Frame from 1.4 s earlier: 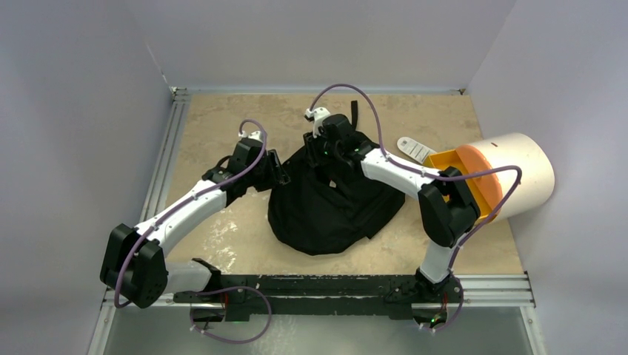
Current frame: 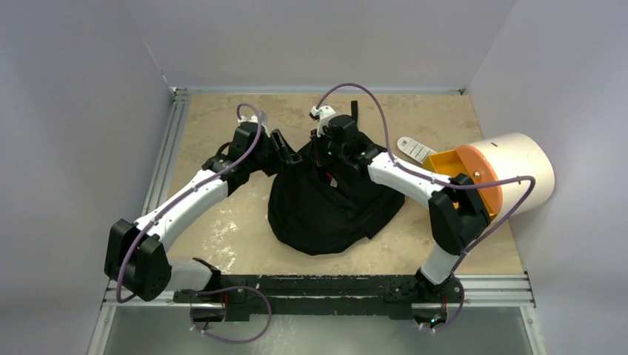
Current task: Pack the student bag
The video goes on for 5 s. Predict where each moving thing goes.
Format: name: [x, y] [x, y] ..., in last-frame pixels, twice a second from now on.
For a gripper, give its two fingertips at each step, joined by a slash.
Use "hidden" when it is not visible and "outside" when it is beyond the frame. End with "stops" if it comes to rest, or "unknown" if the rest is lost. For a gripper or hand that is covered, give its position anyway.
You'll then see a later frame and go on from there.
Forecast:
robot's left gripper: [290, 164]/[301, 158] [299, 165]/[308, 156] [305, 168]/[312, 159] [305, 166]/[312, 157] [306, 166]/[312, 158] [309, 162]/[315, 152] [312, 165]/[318, 155] [315, 169]/[320, 160] [317, 163]/[318, 162] [312, 162]/[313, 161] [304, 153]/[305, 152]
robot's right gripper: [308, 153]/[308, 153] [314, 163]/[314, 163] [313, 163]/[313, 163] [313, 163]/[313, 163] [314, 163]/[314, 163] [314, 164]/[314, 164] [314, 164]/[314, 164] [314, 164]/[314, 164] [316, 166]/[316, 166] [321, 170]/[321, 170] [329, 174]/[329, 174]

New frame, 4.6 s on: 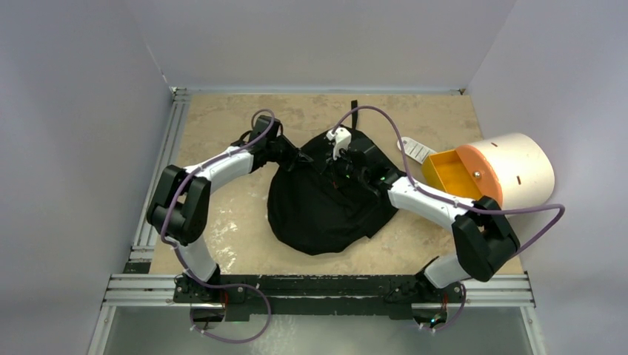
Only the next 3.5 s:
black backpack: [332, 192] [324, 184] [317, 177] stops
robot's left gripper: [310, 161]/[311, 160] [304, 150]/[304, 149] [298, 144]/[299, 144] [297, 145]/[298, 144] [274, 124]/[286, 115] [242, 148]/[262, 148] [222, 177]/[246, 177] [219, 179]/[244, 178]
robot's right gripper: [323, 172]/[323, 172] [330, 175]/[330, 175] [335, 184]/[335, 184] [336, 189]/[336, 189] [339, 178]/[351, 175] [360, 158]/[385, 152] [380, 161]/[407, 161] [375, 166]/[402, 168]

